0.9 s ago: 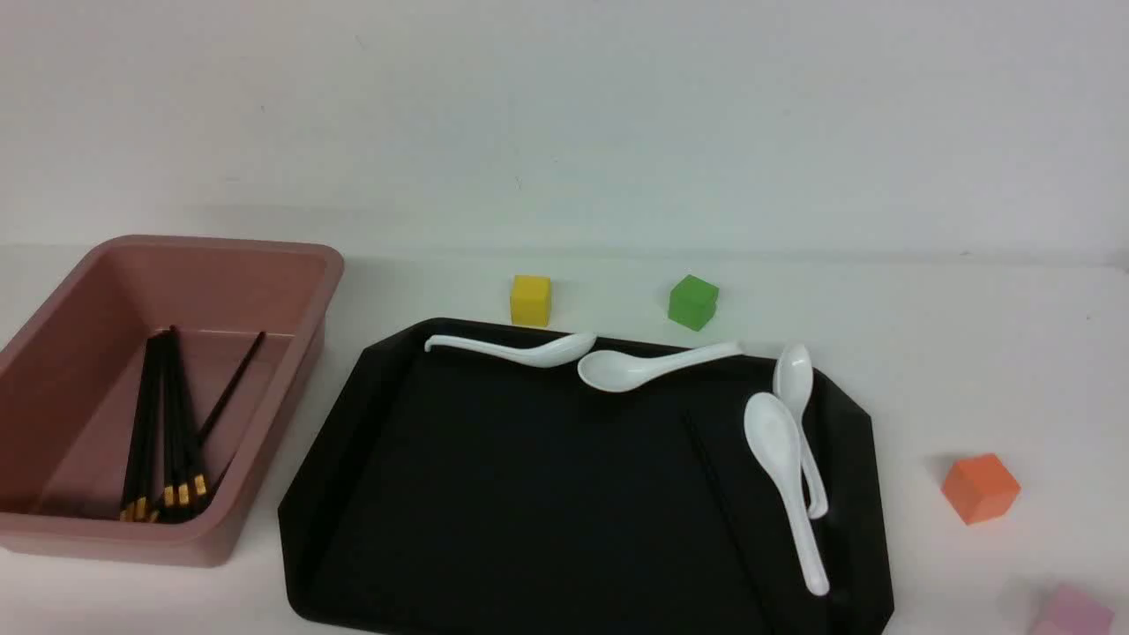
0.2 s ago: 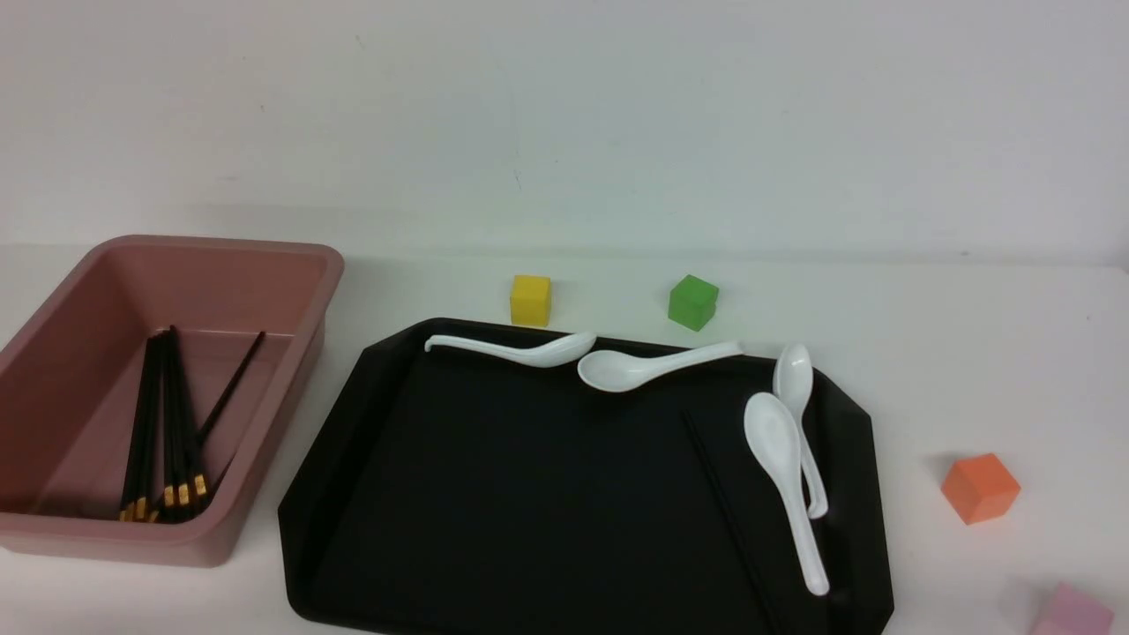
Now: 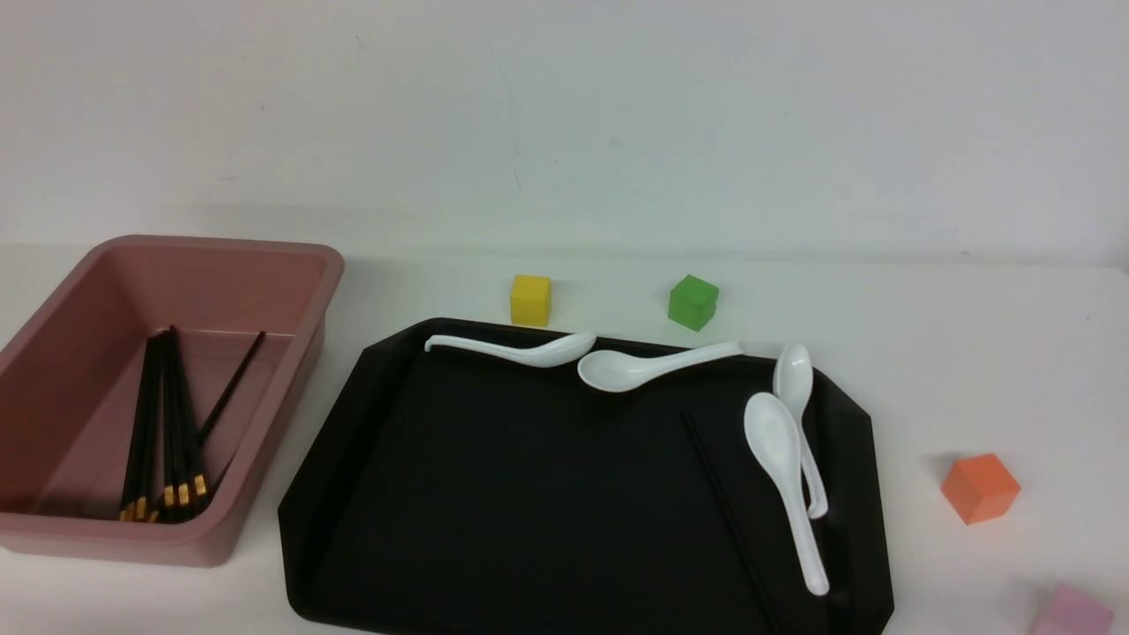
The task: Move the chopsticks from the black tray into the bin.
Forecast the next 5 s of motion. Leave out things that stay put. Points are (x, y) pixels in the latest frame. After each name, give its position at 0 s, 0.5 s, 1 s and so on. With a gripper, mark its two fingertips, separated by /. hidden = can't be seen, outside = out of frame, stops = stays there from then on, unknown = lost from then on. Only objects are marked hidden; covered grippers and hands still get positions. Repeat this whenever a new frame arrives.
black chopsticks: (729, 520) (729, 520) (729, 520) (729, 520) (729, 520) (729, 520) (729, 520) (729, 520) (597, 437) (212, 314) (138, 327)
robot's right gripper: outside outside outside outside outside (771, 625)/(813, 605) (739, 606)/(795, 584) (743, 616)/(760, 611) (682, 520)/(698, 516) (243, 411)/(263, 408) (148, 412)/(165, 407)

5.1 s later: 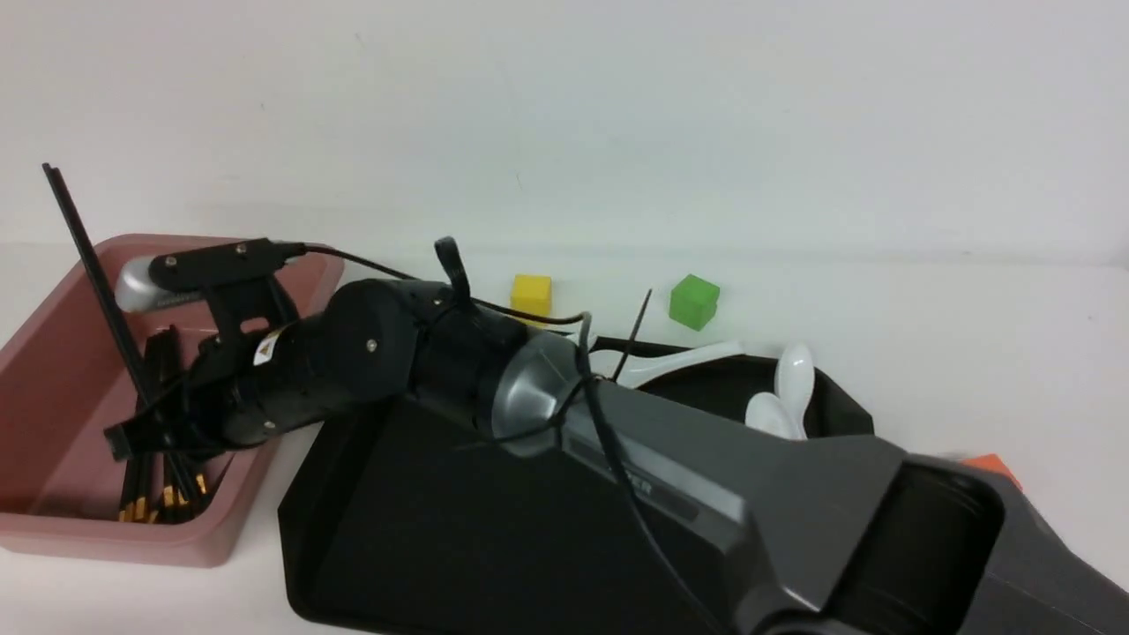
black chopsticks: (124, 330) (196, 407) stops
robot's right gripper: (157, 427)/(176, 420) (188, 412)/(216, 395) (437, 63)/(438, 62) (1006, 108)/(1009, 106) outside (1042, 571)/(1046, 565) (1038, 587)/(1041, 579) outside outside stops

